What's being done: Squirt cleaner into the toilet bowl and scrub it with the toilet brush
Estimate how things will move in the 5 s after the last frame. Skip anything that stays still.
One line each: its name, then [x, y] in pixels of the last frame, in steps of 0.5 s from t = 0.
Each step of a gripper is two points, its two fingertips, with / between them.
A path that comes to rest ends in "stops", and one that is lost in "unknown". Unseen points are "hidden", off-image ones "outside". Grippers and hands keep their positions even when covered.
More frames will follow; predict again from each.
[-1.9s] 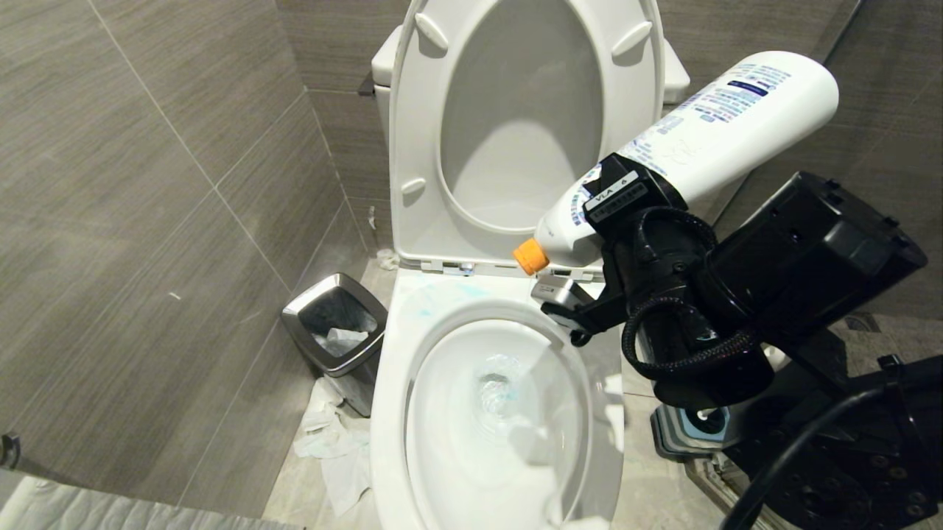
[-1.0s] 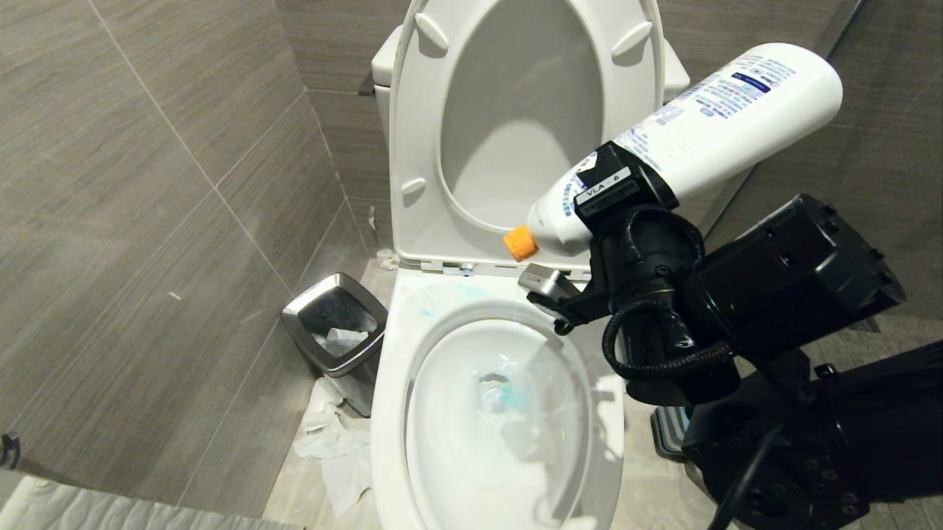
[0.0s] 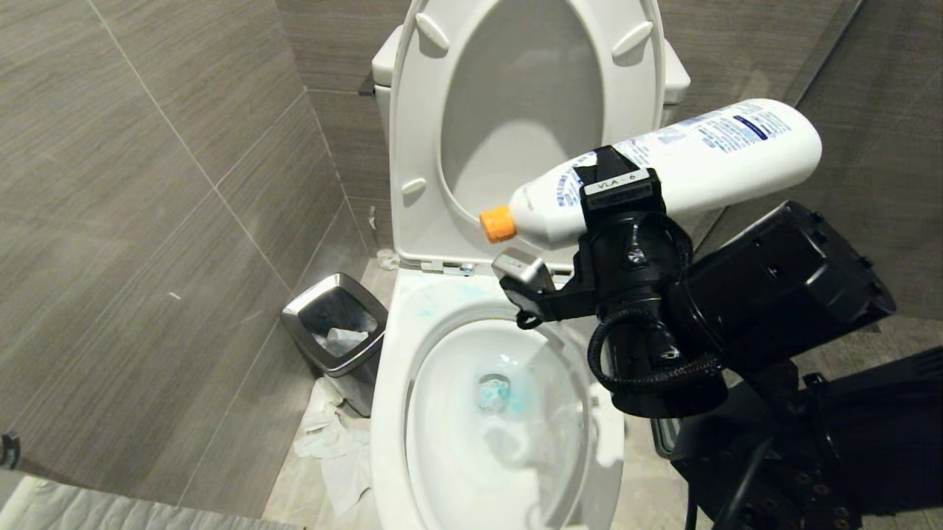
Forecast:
white cleaner bottle with orange cap: [666, 169] [712, 153] [781, 147] [921, 107] [918, 52] hidden hidden [917, 18] [898, 85] [876, 170] [857, 232]
robot's right gripper: [612, 197]/[606, 155] [669, 178]/[700, 122] [741, 119]/[815, 49] [887, 8]/outside outside [869, 9]/outside outside outside [860, 111]/[920, 90] [861, 137]/[917, 137] [836, 206]/[890, 204]

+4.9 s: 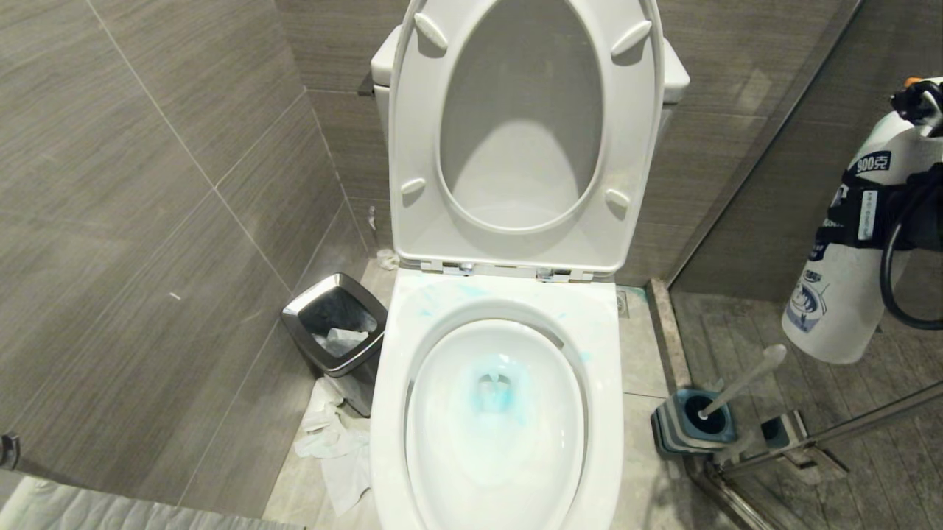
white cleaner bottle with orange cap: [862, 236] [822, 206] [793, 202] [782, 228] [773, 239] [753, 240] [734, 241] [723, 245] [719, 238] [722, 234] [730, 222]
toilet brush with white handle and black bristles: [729, 395] [729, 395] [729, 393] [728, 388] [728, 382] [739, 372] [750, 362] [764, 350] [791, 340] [817, 328] [838, 321]
robot's right gripper: [837, 208]/[891, 205] [806, 170]/[856, 169] [773, 181]/[818, 179] [767, 203]/[810, 201] [761, 221]/[803, 218] [732, 220]/[770, 219] [714, 219]/[749, 218] [710, 223]/[746, 221] [701, 218]/[735, 216] [693, 221]/[726, 220] [690, 210]/[722, 208]

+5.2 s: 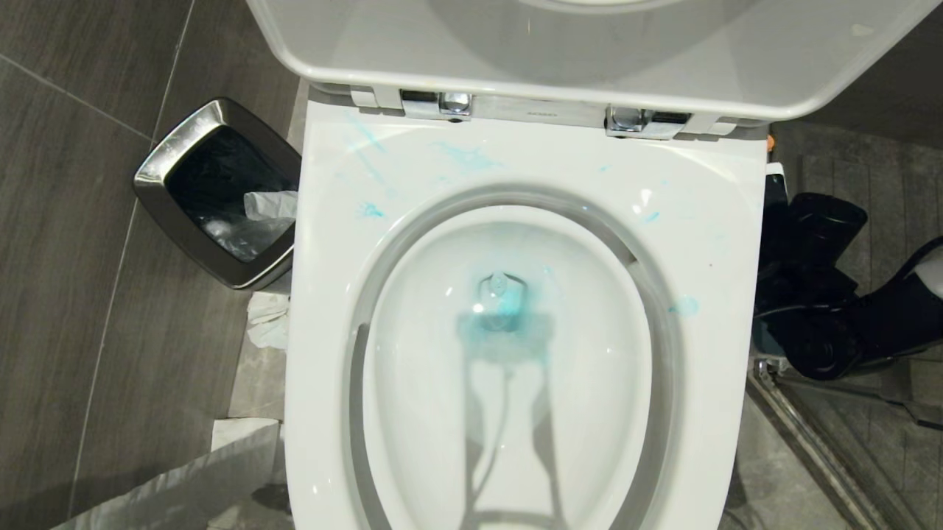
robot's right gripper: [690, 207]/[723, 204] [684, 206]/[717, 204] [682, 211]/[714, 209] [672, 221]/[703, 219] [664, 223]/[694, 221] [659, 234]/[689, 232] [650, 251]/[701, 246] [662, 285]/[725, 277] [731, 308]/[787, 301] [831, 338]/[833, 338] [925, 367]/[927, 367]

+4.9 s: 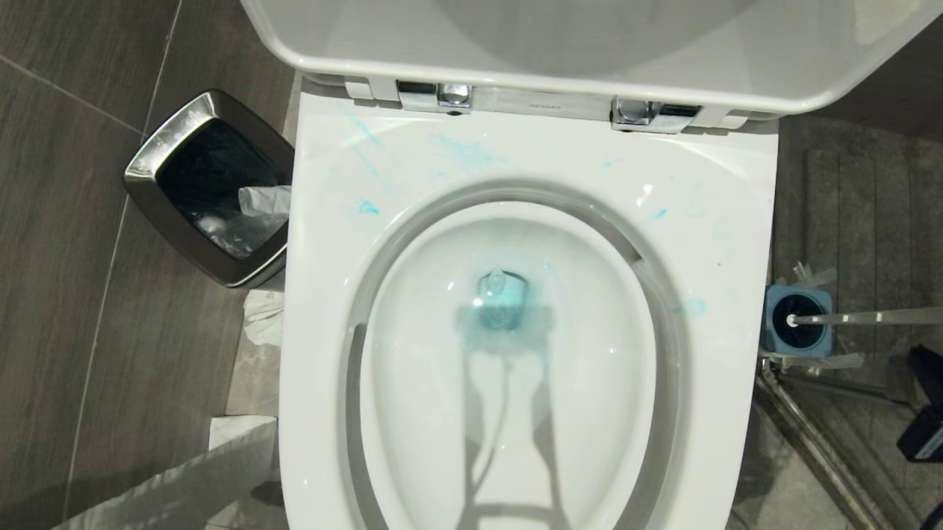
toilet brush with white handle and black bristles: [860, 318] [860, 318] [860, 318] [860, 318] [860, 318] [860, 318] [860, 317] [861, 311] [868, 307] [884, 314] [901, 321]
robot's right gripper: [913, 357]/[915, 357] outside outside [917, 394]/outside [899, 367]/outside [870, 335]/outside [849, 298]/outside [852, 281]/[930, 296] [886, 286]/[900, 286] [896, 324]/[911, 324] outside

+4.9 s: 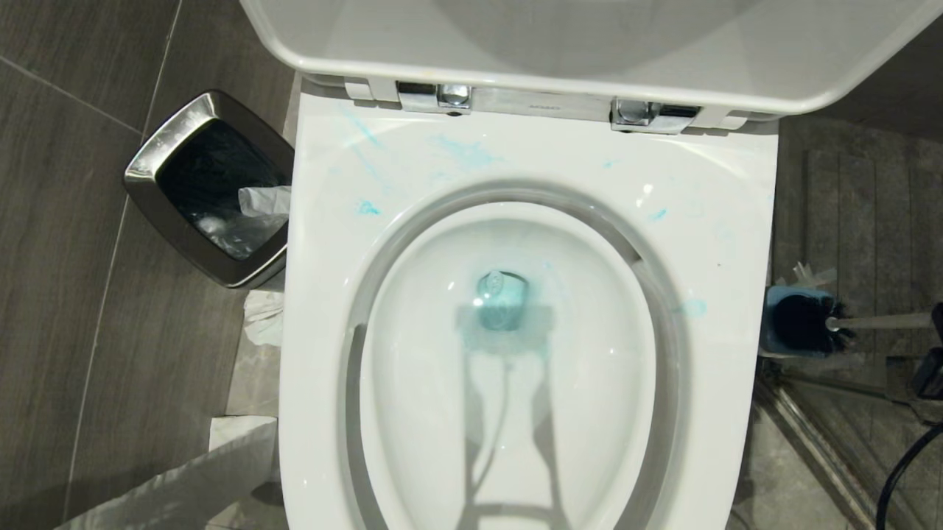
white cleaner bottle with orange cap: hidden hidden hidden hidden hidden hidden [662, 281] [647, 299] [632, 318] [623, 339] [619, 347]
toilet brush with white handle and black bristles: [899, 319] [917, 326] [928, 311] [928, 327] [930, 332] [932, 337] [934, 343] [934, 351] [933, 358] [931, 358] [910, 348]

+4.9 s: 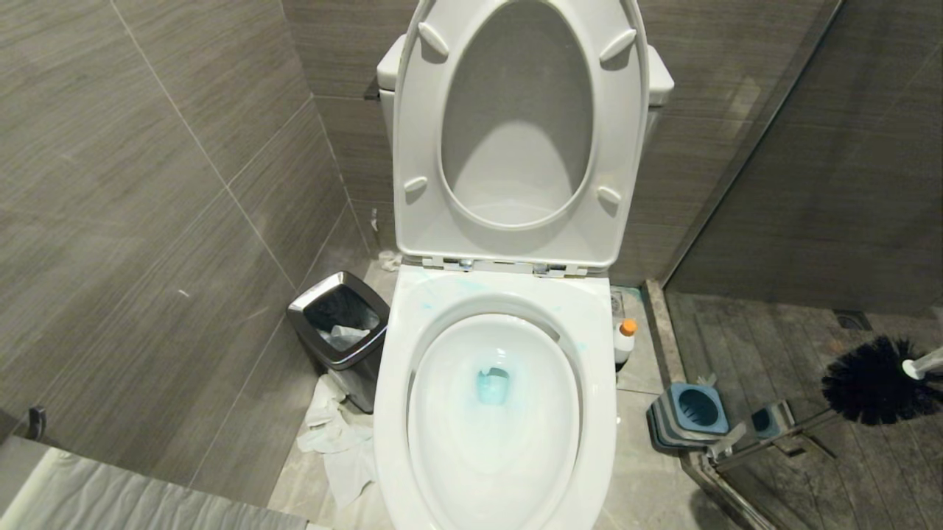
toilet brush with white handle and black bristles: [922, 364] [831, 248] [674, 211] [575, 250] [500, 314] [496, 333] [505, 302] [499, 314] [493, 332] [509, 311] [510, 294]
robot's right gripper: outside [861, 200]/[873, 199] [665, 182]/[677, 181] [538, 248]/[547, 248] [503, 298]/[511, 298] [500, 322]/[507, 321] [508, 280]/[516, 281] [505, 286]/[513, 287] [495, 316]/[501, 316] [519, 290]/[526, 290] [516, 269]/[523, 270]

